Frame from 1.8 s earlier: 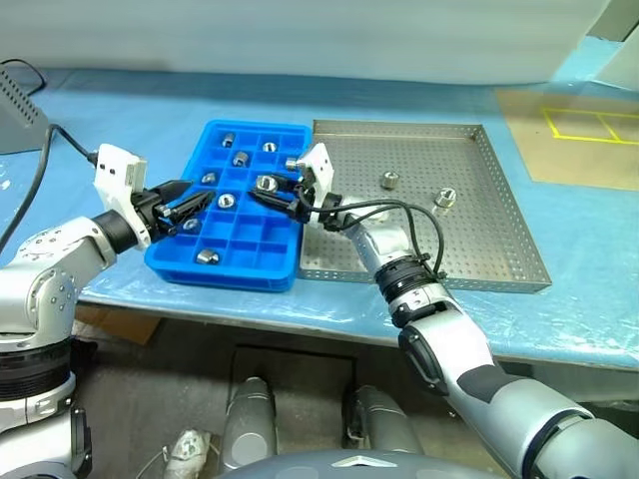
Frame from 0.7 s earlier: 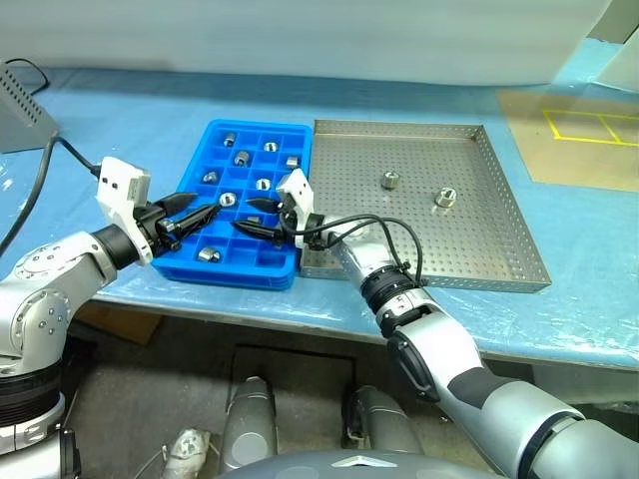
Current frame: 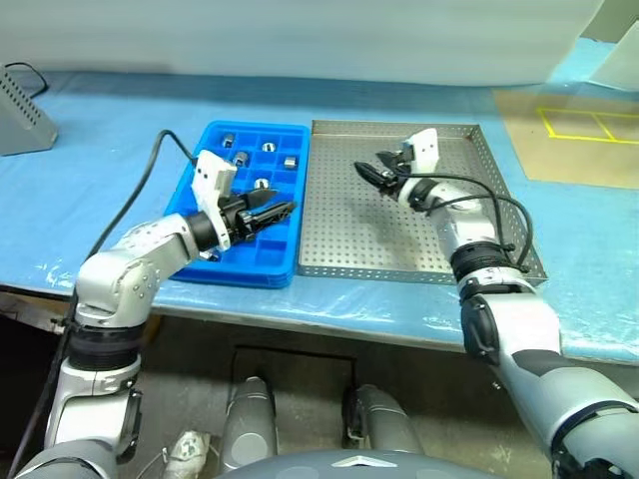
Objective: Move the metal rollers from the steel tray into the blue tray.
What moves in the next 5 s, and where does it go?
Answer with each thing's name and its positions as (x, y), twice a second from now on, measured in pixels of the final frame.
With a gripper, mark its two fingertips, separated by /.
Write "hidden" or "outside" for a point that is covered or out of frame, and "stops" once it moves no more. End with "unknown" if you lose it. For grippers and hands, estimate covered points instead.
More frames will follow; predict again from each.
metal roller: hidden hidden hidden hidden hidden (238, 227) (248, 223) stops
metal roller: hidden hidden (428, 192) (428, 193) (409, 190) (335, 166) (275, 196) (274, 212) (279, 208) (283, 203) (286, 202)
metal roller: hidden hidden (374, 177) (374, 177) (373, 176) hidden (390, 180) stops
left gripper: (279, 191)/(297, 205) (285, 192)/(303, 205) (292, 192)/(309, 205) (294, 193)/(310, 206) (287, 191)/(305, 204) (241, 182)/(260, 196) (200, 216)/(220, 233) (201, 226)/(222, 243) (208, 222)/(228, 238) (217, 220)/(236, 236) (229, 217)/(249, 233)
right gripper: (353, 163)/(375, 153) (379, 172)/(400, 164) (404, 182)/(425, 175) (414, 188)/(431, 181) (397, 185)/(413, 180) (324, 161)/(338, 155) (265, 197)/(272, 185) (264, 216)/(269, 203) (268, 212)/(274, 199) (270, 205)/(280, 191) (286, 183)/(300, 170)

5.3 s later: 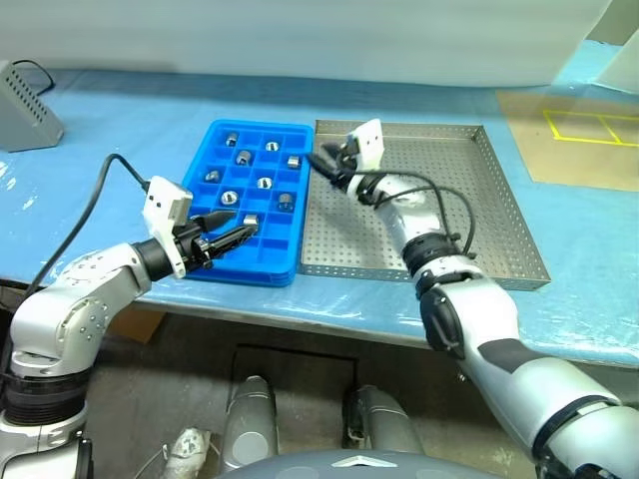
metal roller: (251, 223) (244, 223) (245, 223) (249, 223) (248, 223) (248, 224) (247, 224) (244, 225) (247, 224) (259, 220) (265, 219)
metal roller: (286, 202) (281, 203) (281, 202) (285, 202) (284, 202) (284, 202) (283, 202) (280, 203) (277, 204) hidden (305, 201)
metal roller: hidden hidden hidden hidden hidden hidden hidden hidden (313, 173) (269, 215) (282, 240)
left gripper: (237, 213)/(258, 228) (253, 210)/(272, 225) (254, 215)/(274, 231) (256, 218)/(275, 233) (259, 215)/(278, 231) (263, 213)/(282, 229) (264, 212)/(284, 228) (254, 207)/(274, 223) (220, 215)/(239, 234) (198, 245)/(217, 267) (215, 247)/(234, 269)
right gripper: (307, 156)/(323, 145) (354, 164)/(376, 154) (360, 166)/(385, 160) (366, 176)/(393, 169) (369, 179)/(393, 172) (372, 183)/(393, 175) (368, 183)/(386, 175) (353, 169)/(369, 163) (307, 171)/(317, 165) (265, 215)/(269, 204) (277, 238)/(281, 224)

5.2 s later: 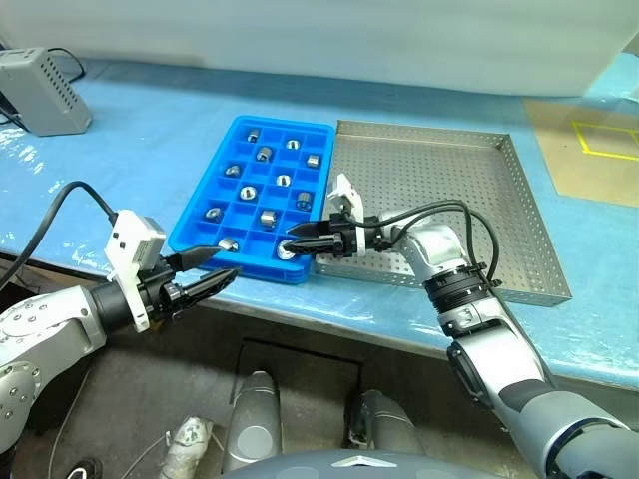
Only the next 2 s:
metal roller: (268, 219) (263, 220) (254, 223) stops
metal roller: (305, 201) (299, 201) (289, 201) stops
left gripper: (222, 249)/(241, 269) (243, 209)/(263, 228) (258, 194)/(278, 208) (261, 187)/(279, 200) (260, 184)/(278, 197)
right gripper: (283, 247)/(286, 232) (321, 197)/(327, 184) (350, 191)/(360, 180) (351, 189)/(362, 179) (348, 186)/(359, 176)

